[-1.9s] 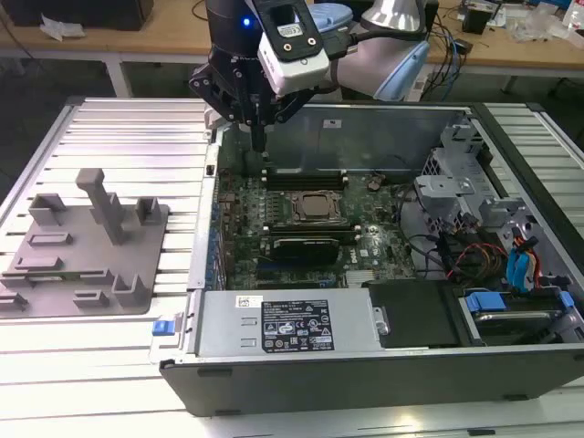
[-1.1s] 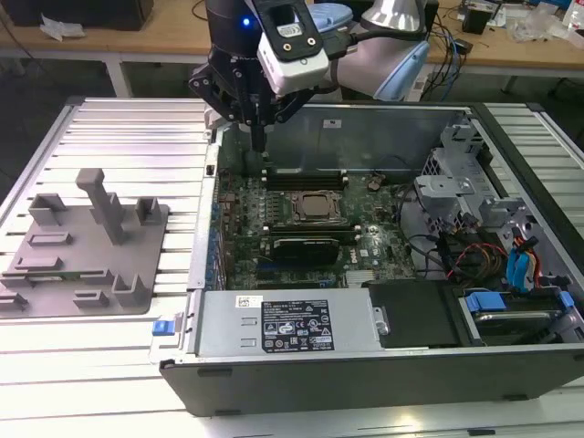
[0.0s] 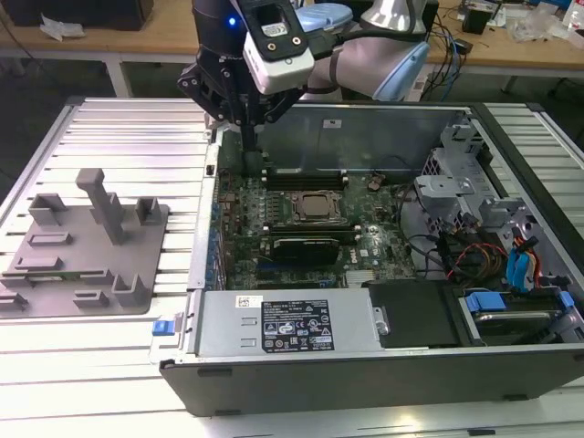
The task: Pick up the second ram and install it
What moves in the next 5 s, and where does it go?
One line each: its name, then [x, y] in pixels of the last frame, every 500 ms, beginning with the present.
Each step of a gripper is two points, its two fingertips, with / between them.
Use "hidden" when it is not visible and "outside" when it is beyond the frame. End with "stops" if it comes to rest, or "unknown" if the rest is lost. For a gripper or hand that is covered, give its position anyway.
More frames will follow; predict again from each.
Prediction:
gripper: [245, 162]/[245, 162] [241, 163]/[241, 163] [233, 163]/[233, 163] [228, 163]/[228, 163] [223, 163]/[223, 163] [219, 163]/[219, 163] [212, 163]/[212, 163] [203, 163]/[203, 163] [197, 163]/[197, 163] [188, 163]/[188, 163] [182, 163]/[182, 163]

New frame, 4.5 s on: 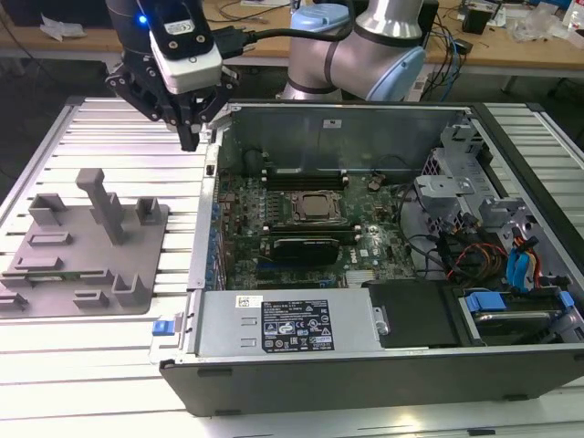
gripper: [188, 163]/[188, 163] [182, 163]/[182, 163] [174, 164]/[174, 164] [158, 164]/[158, 164] [147, 164]/[147, 164] [137, 164]/[137, 164] [121, 164]/[121, 164] [103, 165]/[103, 165] [87, 167]/[87, 167] [71, 170]/[71, 170] [62, 174]/[62, 174]

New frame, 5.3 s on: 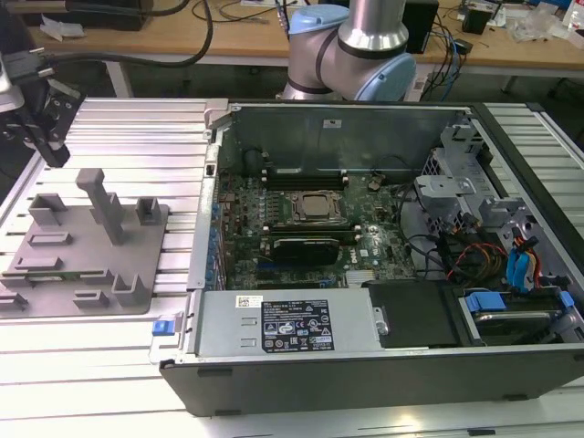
gripper: [57, 181]/[57, 181] [51, 186]/[51, 186] [42, 191]/[42, 191] [37, 193]/[37, 193] [29, 196]/[29, 196] [23, 203]/[23, 203] [21, 210]/[21, 210] [20, 225]/[20, 225] stops

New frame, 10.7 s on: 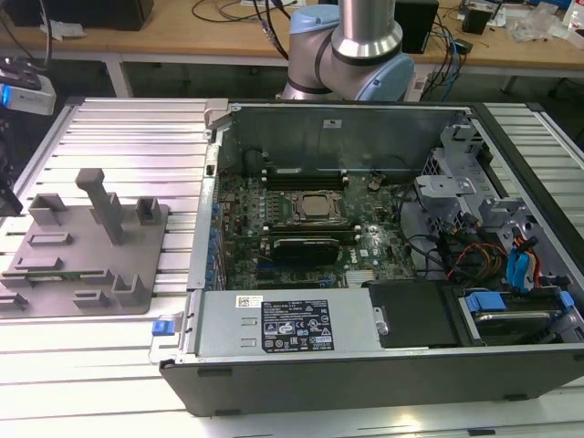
gripper: [9, 230]/[9, 230] [12, 233]/[12, 233] [14, 235]/[14, 235] [15, 237]/[15, 237] [16, 237]/[16, 237] [19, 241]/[19, 241] [21, 244]/[21, 244] [22, 253]/[22, 253] [22, 263]/[22, 263] [23, 267]/[23, 267] [26, 269]/[26, 269]

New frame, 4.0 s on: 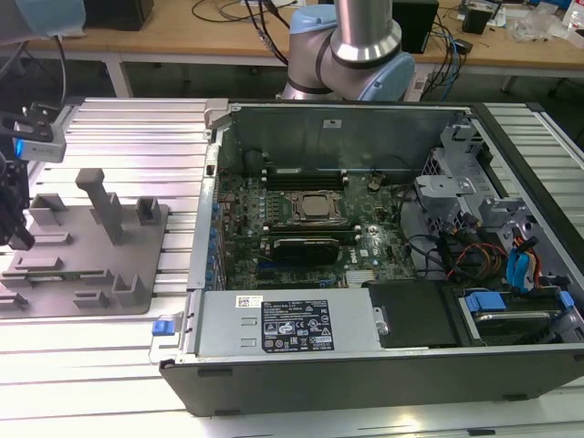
gripper: [22, 263]/[22, 263] [23, 267]/[23, 267] [26, 269]/[26, 269] [28, 271]/[28, 271] [29, 273]/[29, 273] [31, 278]/[31, 278] [35, 282]/[35, 282] [36, 284]/[36, 284] [36, 285]/[36, 285] [38, 281]/[35, 289] [39, 283]/[36, 291]

